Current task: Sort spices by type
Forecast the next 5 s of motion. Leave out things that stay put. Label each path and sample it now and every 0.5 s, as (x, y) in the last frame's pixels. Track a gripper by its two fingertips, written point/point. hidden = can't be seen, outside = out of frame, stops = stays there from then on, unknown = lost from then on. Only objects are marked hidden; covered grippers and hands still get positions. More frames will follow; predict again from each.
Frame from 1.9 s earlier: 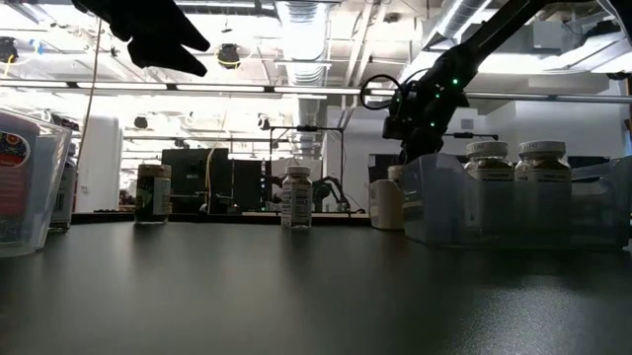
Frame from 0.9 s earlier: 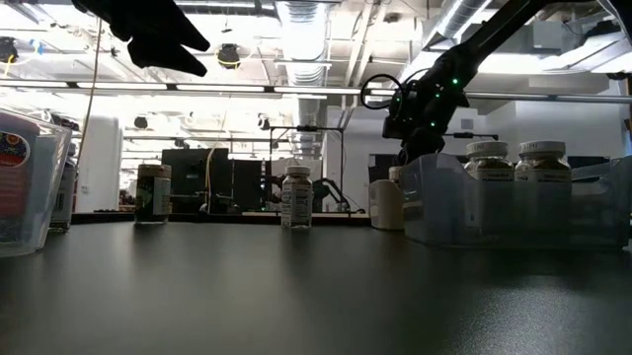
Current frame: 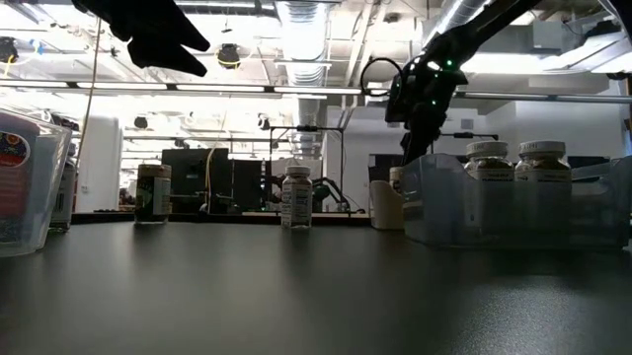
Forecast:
robot's left gripper: (207, 67)/(208, 44) (208, 66)/(207, 46) (208, 66)/(207, 45) (206, 66)/(204, 40) (220, 62)/(221, 31) (277, 82)/(283, 64) (307, 112)/(304, 107) (305, 162)/(283, 165) (303, 184)/(276, 188) (308, 184)/(280, 188) (305, 185)/(283, 188)
robot's right gripper: (404, 166)/(400, 177) (410, 126)/(417, 137) (444, 81)/(464, 95) (459, 65)/(486, 83) (518, 56)/(546, 79) (554, 52)/(565, 69) (551, 72)/(560, 104) (529, 79)/(549, 108) (522, 84)/(546, 110) stops

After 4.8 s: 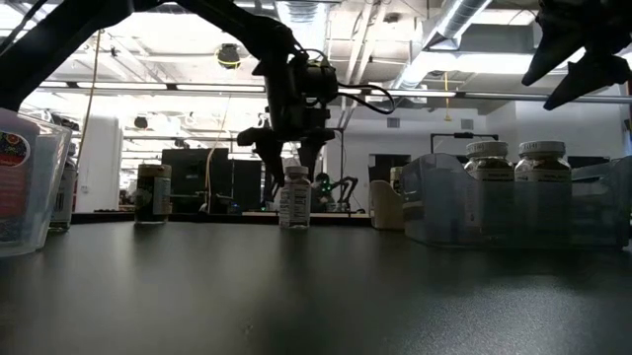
white-capped clear bottle with white label: (294, 197) (290, 197) (286, 196) (323, 129) (377, 63) (405, 36) (406, 35) (405, 41) (404, 47) (417, 49) (438, 49)
robot's left gripper: (307, 185)/(281, 188) (300, 185)/(282, 187) (295, 186)/(282, 187) (310, 132)/(311, 128) (383, 47)/(392, 31) (395, 25)/(405, 6) (388, 39)/(396, 18) (386, 46)/(394, 24) (390, 43)/(400, 20) (391, 42)/(400, 20) (394, 42)/(404, 18)
robot's right gripper: (521, 84)/(545, 110) (521, 84)/(545, 110) (520, 84)/(547, 111) (522, 85)/(548, 112) (532, 86)/(551, 112) (537, 83)/(553, 111) (536, 61)/(540, 97) (467, 17)/(455, 55) (411, 34)/(404, 73) (404, 59)/(399, 83) (405, 62)/(401, 83)

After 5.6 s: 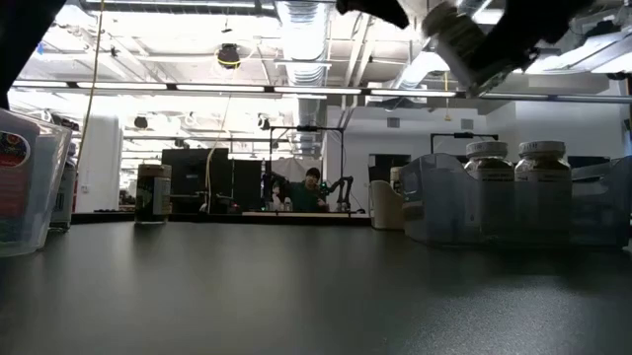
white-capped clear bottle with white label: (464, 48) (520, 15) (520, 4) (494, 2) (449, 1) (423, 0) (416, 0) (406, 0) stops
robot's left gripper: (407, 28)/(424, 2) (465, 42)/(488, 7) (390, 18)/outside (385, 29)/outside outside outside outside outside outside outside outside
robot's right gripper: (465, 65)/(462, 83) (516, 23)/(511, 47) (518, 3)/(511, 30) outside/(479, 19) outside/(431, 13) outside outside outside/(388, 2) outside/(385, 1) outside/(385, 4) outside/(393, 24)

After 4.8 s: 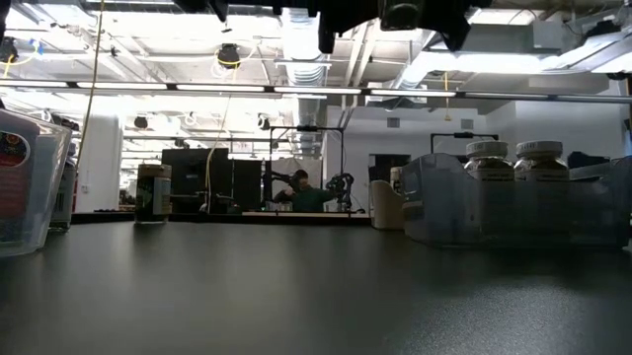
white-capped clear bottle with white label: (402, 2) (403, 2) (400, 6) (395, 13) (391, 19) (390, 22) (387, 32) (387, 33) (387, 33) (388, 26) (389, 23)
robot's left gripper: outside outside outside (394, 17)/outside (389, 35)/(396, 11) (389, 34)/(396, 11) (387, 44)/(393, 22) (386, 46)/(392, 24) (386, 44)/(393, 23) (388, 38)/(395, 16) (389, 36)/(396, 13)
robot's right gripper: outside/(391, 21) outside/(399, 19) outside/(417, 36) outside outside outside outside/(384, 3) outside/(383, 6) outside/(389, 10) outside/(386, 19) outside/(382, 19)

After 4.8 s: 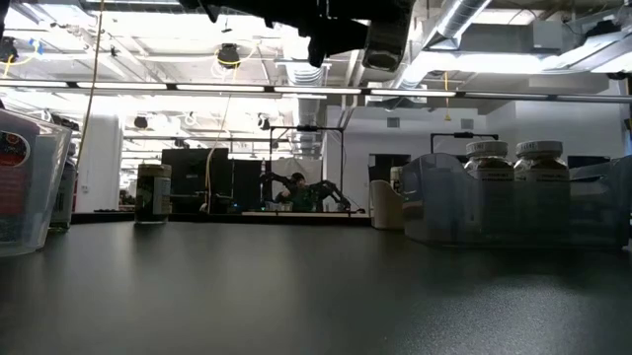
white-capped clear bottle with white label: (389, 23) (389, 23) (389, 23) (389, 23) (394, 22) (433, 19) (508, 23) (536, 71) (564, 118) (570, 141) (569, 166)
robot's right gripper: outside/(382, 20) outside/(383, 30) outside/(380, 27) outside/(383, 25) outside/(383, 25) outside/(412, 22) (523, 6)/(503, 33) (574, 66)/(541, 86) (581, 111)/(547, 124) (578, 120)/(544, 131) (579, 150)/(545, 158)

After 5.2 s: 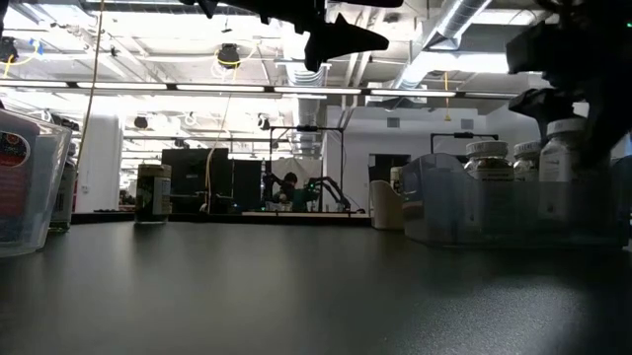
robot's right gripper: (583, 163)/(548, 169) (587, 167)/(549, 172) (587, 167)/(548, 172) (588, 167)/(548, 172) (588, 167)/(548, 172) (587, 166)/(548, 172) (580, 165)/(543, 171) (578, 163)/(541, 170) (572, 157)/(529, 166) (550, 117)/(509, 133) (548, 95)/(549, 113)

